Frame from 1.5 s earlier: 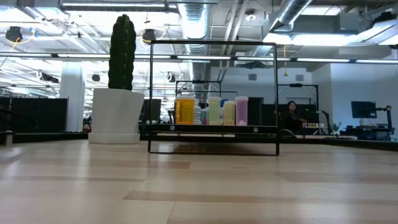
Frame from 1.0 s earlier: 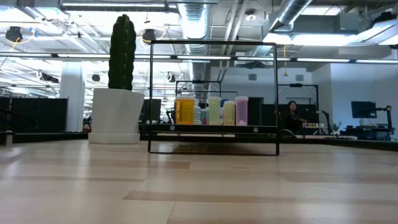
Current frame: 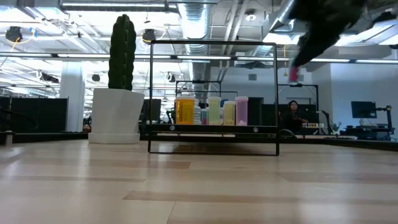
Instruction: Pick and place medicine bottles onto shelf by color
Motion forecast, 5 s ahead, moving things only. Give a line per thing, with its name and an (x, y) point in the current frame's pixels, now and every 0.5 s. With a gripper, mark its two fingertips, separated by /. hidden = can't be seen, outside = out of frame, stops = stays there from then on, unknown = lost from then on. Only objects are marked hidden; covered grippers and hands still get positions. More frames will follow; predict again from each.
robot's right gripper: (294, 65)/(291, 68) (253, 98)/(256, 101) (237, 107)/(243, 110) (238, 110)/(243, 113) (237, 109)/(242, 111) (237, 109)/(242, 111) (238, 113)/(243, 115) (234, 110)/(239, 112) (235, 111)/(242, 114) (234, 102)/(242, 107) (243, 62)/(250, 70)

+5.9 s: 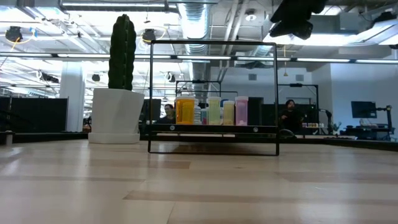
robot's right gripper: (271, 22)/(271, 37) (280, 18)/(278, 34) (277, 20)/(277, 36) (276, 17)/(278, 34) (269, 10)/(273, 28) (265, 9)/(270, 27) (255, 41)/(262, 56) (254, 21)/(260, 39) outside outside outside

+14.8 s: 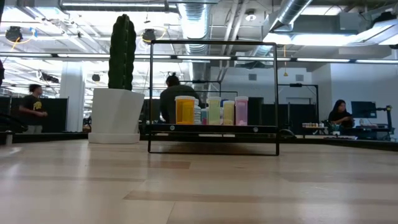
robot's left gripper: outside outside outside outside outside outside outside outside outside (146, 4)/(148, 1) outside

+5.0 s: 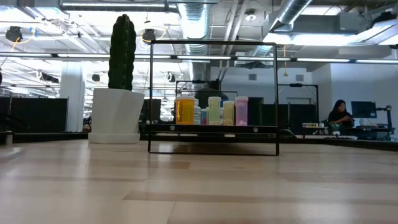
dark pink medicine bottle: hidden hidden (150, 70) (170, 90) (180, 105) stops
robot's left gripper: outside (145, 34)/(146, 30) (152, 68)/(152, 64) (175, 90)/(175, 87) (182, 104)/(182, 102) (182, 106)/(183, 103) (182, 106)/(184, 104) (182, 106)/(183, 104) (183, 106)/(184, 103) (182, 107)/(183, 104) (181, 110)/(182, 105)
robot's right gripper: outside outside outside outside/(286, 0) (289, 17)/(288, 30) (296, 30)/(294, 42) (300, 49)/(298, 61) (302, 64)/(301, 77) (304, 79)/(304, 90) stops

